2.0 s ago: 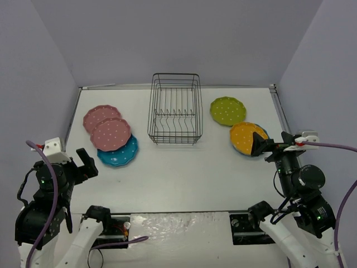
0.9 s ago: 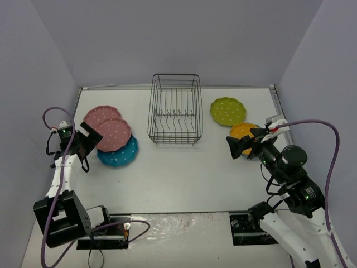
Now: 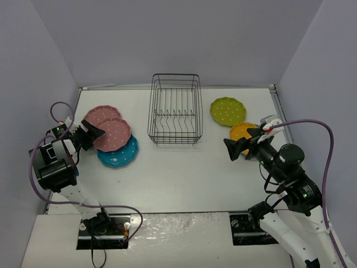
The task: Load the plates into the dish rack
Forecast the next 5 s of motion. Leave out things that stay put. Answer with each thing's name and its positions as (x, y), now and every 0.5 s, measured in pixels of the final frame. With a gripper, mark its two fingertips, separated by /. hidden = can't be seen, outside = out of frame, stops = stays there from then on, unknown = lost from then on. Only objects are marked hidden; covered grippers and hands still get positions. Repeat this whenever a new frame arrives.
pink polka-dot plate: (111, 135) (112, 134) (114, 133) (110, 123) (117, 103) (151, 103) (156, 105) (156, 106) (157, 110) stops
left gripper: (105, 132)/(85, 120) (105, 132)/(91, 124) (104, 134)/(101, 133) (99, 123)/(97, 123) (106, 101)/(104, 102) (147, 100)/(144, 101) (159, 101)/(155, 101) (160, 102)/(156, 102) (161, 106)/(156, 106) (167, 109)/(145, 106) (150, 100)/(118, 100)
right gripper: (224, 140)/(248, 129) (225, 140)/(249, 129) (226, 140)/(251, 129) (226, 140)/(250, 129) (226, 140)/(250, 128) (226, 138)/(251, 127) (229, 140)/(254, 128) (230, 140)/(256, 129) (232, 140)/(258, 130) stops

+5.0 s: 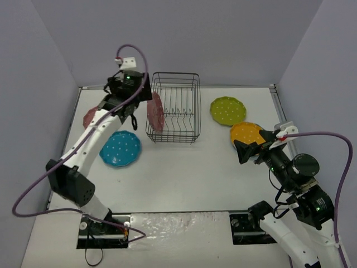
blue polka-dot plate: (120, 149) (120, 149) (120, 149) (123, 152) (141, 165) (155, 172) (173, 177) (177, 174) (181, 171) (184, 170) (185, 169)
left gripper: (149, 99)/(116, 99) (111, 135)/(96, 116) (109, 150)/(97, 138) (112, 158)/(109, 157) (127, 176)/(124, 174) (140, 183)/(138, 181) (156, 184)/(155, 182) (162, 181)/(160, 179) (166, 179)/(164, 178) (170, 178)/(168, 177) (171, 178)/(170, 177)
right gripper: (234, 140)/(260, 131) (228, 143)/(252, 131) (224, 143)/(248, 131) (220, 146)/(242, 137) (206, 149)/(227, 158) (197, 162)/(216, 169) (195, 173)/(209, 178) (195, 176)/(207, 181) (194, 178)/(207, 185) (193, 177)/(204, 185) (191, 175)/(201, 184)

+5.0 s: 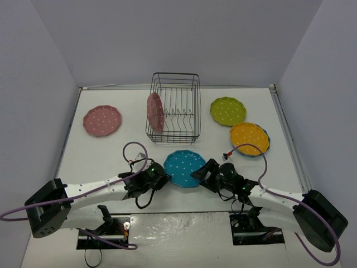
blue polka-dot plate: (185, 169) (185, 169) (186, 170) (188, 171) (187, 170) (185, 168) (185, 169) (181, 167) (174, 157) (170, 136) (166, 111)
left gripper: (171, 178)/(170, 177) (172, 179)/(170, 179) (174, 178)/(164, 172) (177, 174)/(153, 162) (175, 173)/(152, 161) (177, 171)/(153, 162) (178, 169)/(158, 162) (172, 169)/(168, 169) (164, 160)/(161, 161) (161, 141)/(158, 142) (165, 111)/(162, 111)
right gripper: (191, 175)/(201, 184) (193, 176)/(200, 183) (198, 177)/(201, 180) (200, 178)/(202, 180) (199, 177)/(201, 179) (197, 176)/(199, 178) (196, 175)/(199, 179) (192, 168)/(200, 178) (199, 155)/(212, 163) (216, 145)/(229, 148) (219, 146)/(233, 149)

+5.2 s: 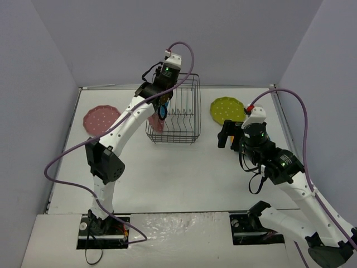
blue polka-dot plate: (164, 100) (163, 107) (161, 112) stops
pink polka-dot plate: (102, 121) (102, 121) (102, 121) (102, 121) (102, 121) (102, 121) (103, 120) (108, 127) (134, 157) (162, 177) (175, 174)
left gripper: (167, 98)/(163, 98) (167, 104)/(164, 104) (167, 107)/(162, 107) (172, 105)/(143, 101) (126, 108)/(111, 106) (97, 113)/(91, 113) (98, 122)/(94, 125) (98, 136)/(97, 137) (120, 162)/(118, 163) (145, 179)/(144, 179) (160, 176)/(158, 176)
right gripper: (221, 147)/(235, 150) (222, 148)/(236, 150) (224, 147)/(238, 149) (229, 149)/(243, 153) (226, 149)/(240, 152) (224, 148)/(238, 150) (222, 147)/(235, 149) (220, 148)/(234, 149) (210, 157)/(223, 158) (198, 171)/(210, 171) (192, 180)/(204, 180)

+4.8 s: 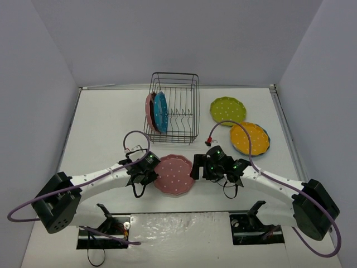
pink polka-dot plate: (173, 175) (178, 174) (181, 172) (183, 171) (182, 170) (179, 171) (177, 169) (176, 170) (174, 169) (170, 151) (168, 108)
left gripper: (158, 177)/(156, 176) (162, 176)/(160, 176) (164, 177)/(163, 176) (167, 178)/(165, 177) (168, 179)/(163, 177) (173, 171)/(151, 158) (173, 172)/(151, 160) (173, 172)/(156, 164) (167, 173)/(165, 174) (164, 156)/(161, 157) (168, 115)/(164, 115)
right gripper: (194, 178)/(205, 178) (192, 180)/(202, 181) (193, 179)/(202, 181) (196, 179)/(200, 181) (198, 178)/(200, 180) (195, 177)/(197, 178) (193, 175)/(195, 177) (189, 174)/(195, 178) (186, 168)/(201, 175) (201, 153)/(217, 156) (213, 145)/(227, 148)

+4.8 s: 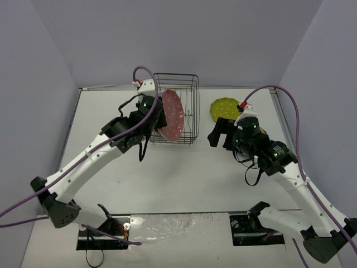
pink polka-dot plate: (170, 115) (167, 101) (168, 105) (168, 106) (167, 109) (165, 112) stops
left gripper: (166, 125)/(163, 125) (170, 103)/(167, 103) (172, 103)/(169, 103) (172, 105)/(169, 105) (175, 109)/(163, 107) (179, 114)/(155, 110) (169, 107)/(136, 104) (136, 106)/(98, 105) (123, 129)/(87, 131) (123, 134)/(89, 137) (124, 134)/(89, 136)
right gripper: (213, 146)/(226, 149) (215, 145)/(228, 148) (216, 145)/(229, 147) (215, 146)/(229, 148) (216, 148)/(229, 150) (217, 149)/(230, 151) (217, 147)/(230, 148) (220, 143)/(231, 144) (222, 144)/(233, 143) (225, 144)/(233, 142) (228, 140)/(232, 139)

